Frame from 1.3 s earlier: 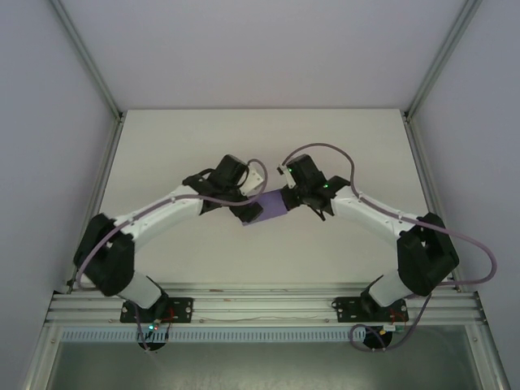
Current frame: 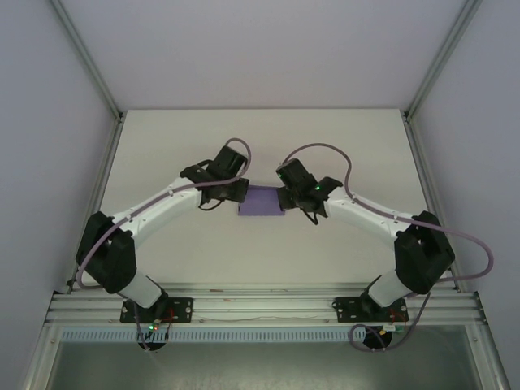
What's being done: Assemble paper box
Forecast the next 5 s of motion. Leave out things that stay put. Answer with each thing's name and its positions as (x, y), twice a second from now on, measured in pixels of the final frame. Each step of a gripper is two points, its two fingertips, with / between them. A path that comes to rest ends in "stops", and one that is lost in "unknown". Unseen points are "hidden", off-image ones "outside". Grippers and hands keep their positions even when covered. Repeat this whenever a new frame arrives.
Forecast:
robot's left gripper: (241, 188)/(242, 188) (239, 189)/(239, 189) (237, 190)/(238, 190) (239, 195)/(239, 195) (239, 192)/(239, 192) (241, 190)/(242, 190) (234, 192)/(247, 195) (231, 193)/(258, 201) (233, 196)/(248, 196) (244, 192)/(249, 192) (231, 186)/(255, 188)
robot's right gripper: (282, 194)/(282, 194) (279, 196)/(279, 196) (279, 195)/(279, 195) (279, 196)/(279, 196) (274, 202)/(283, 196) (281, 181)/(290, 178) (281, 189)/(287, 188) (281, 188)/(286, 188) (282, 190)/(286, 189) (284, 191)/(287, 190) (278, 189)/(290, 185)

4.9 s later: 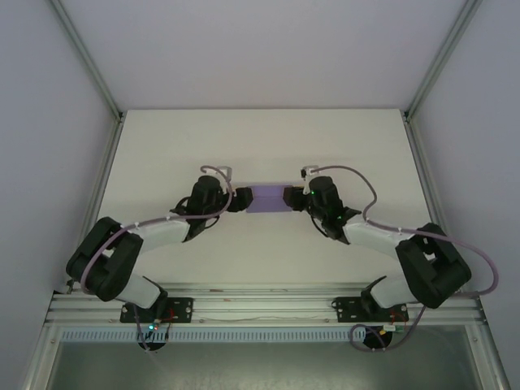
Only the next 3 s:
purple paper box: (269, 198) (269, 198) (269, 198) (268, 190) (273, 186) (275, 193) (275, 193)
robot's left gripper: (235, 188)/(253, 190) (218, 166)/(246, 167) (182, 185)/(212, 182) (177, 187)/(208, 183) (175, 187)/(205, 183) (172, 184)/(203, 179) (138, 184)/(167, 174)
robot's right gripper: (282, 190)/(290, 187) (260, 182)/(279, 161) (267, 207)/(265, 181) (265, 199)/(263, 186) (271, 189)/(270, 173) (279, 214)/(277, 185) (335, 182)/(364, 171)

